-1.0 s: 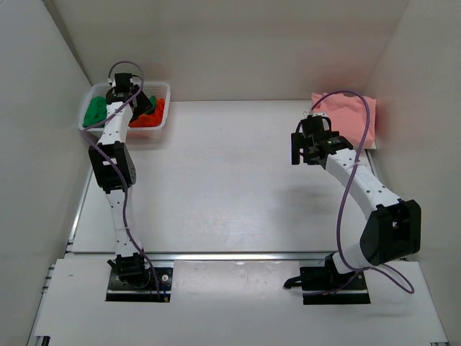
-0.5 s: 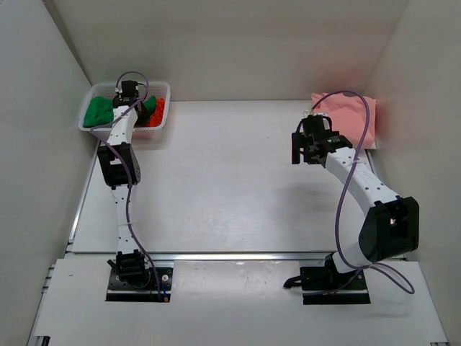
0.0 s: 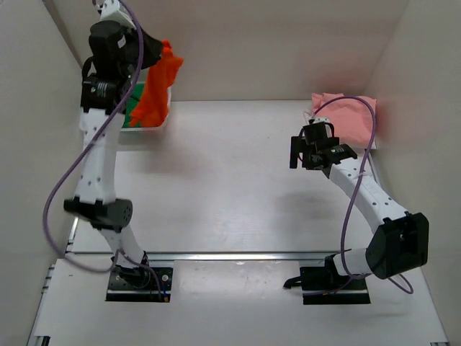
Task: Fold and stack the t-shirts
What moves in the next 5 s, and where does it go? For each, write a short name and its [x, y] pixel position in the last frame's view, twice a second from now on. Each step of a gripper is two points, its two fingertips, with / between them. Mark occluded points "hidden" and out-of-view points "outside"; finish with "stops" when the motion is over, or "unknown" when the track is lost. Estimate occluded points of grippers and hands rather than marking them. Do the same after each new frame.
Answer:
orange t-shirt: [154, 89] [186, 168] [218, 141] [217, 173] [211, 183] [211, 183] [211, 183] [220, 173] [267, 150] [272, 153] [235, 154]
robot's left gripper: [159, 43]/[159, 43] [185, 99]/[185, 99] [222, 89]/[222, 89] [195, 116]/[195, 116] [202, 130]/[202, 130] [199, 129]/[199, 129] [200, 132]/[200, 132] [199, 134]/[199, 134] [220, 122]/[220, 122] [204, 125]/[204, 125] [170, 116]/[171, 112]
robot's right gripper: [297, 162]/[325, 164] [296, 168]/[324, 171] [275, 170]/[301, 171] [270, 172]/[279, 173] [222, 191]/[238, 181] [225, 186]/[227, 185] [218, 192]/[239, 180] [239, 161]/[240, 161] [368, 100]/[370, 100] [356, 44]/[359, 43] [266, 81]/[281, 77]

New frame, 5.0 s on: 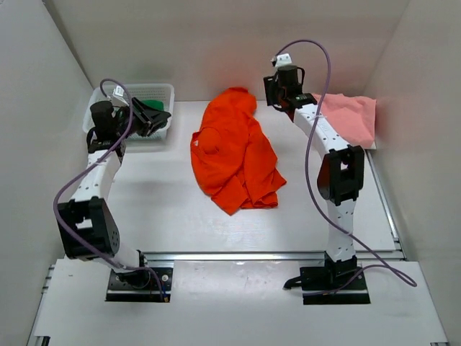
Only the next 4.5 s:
orange t-shirt: [236, 154] [235, 156] [235, 156] [235, 155] [234, 153] [236, 150] [232, 152] [231, 153] [231, 148] [229, 129]
robot's left gripper: [167, 120]/[171, 114] [211, 212]/[219, 210] [221, 212]/[233, 209] [214, 197]/[214, 197] [183, 161]/[183, 161] [171, 158]/[171, 158] [173, 164]/[173, 164] [173, 167]/[173, 167] [168, 145]/[168, 145] [97, 60]/[97, 60]
robot's right gripper: [273, 96]/[289, 92] [295, 156]/[308, 157] [290, 188]/[302, 191] [275, 197]/[293, 199] [286, 180]/[287, 180] [310, 171]/[323, 175] [283, 190]/[295, 194] [285, 185]/[287, 185] [300, 149]/[301, 149] [383, 96]/[385, 97]

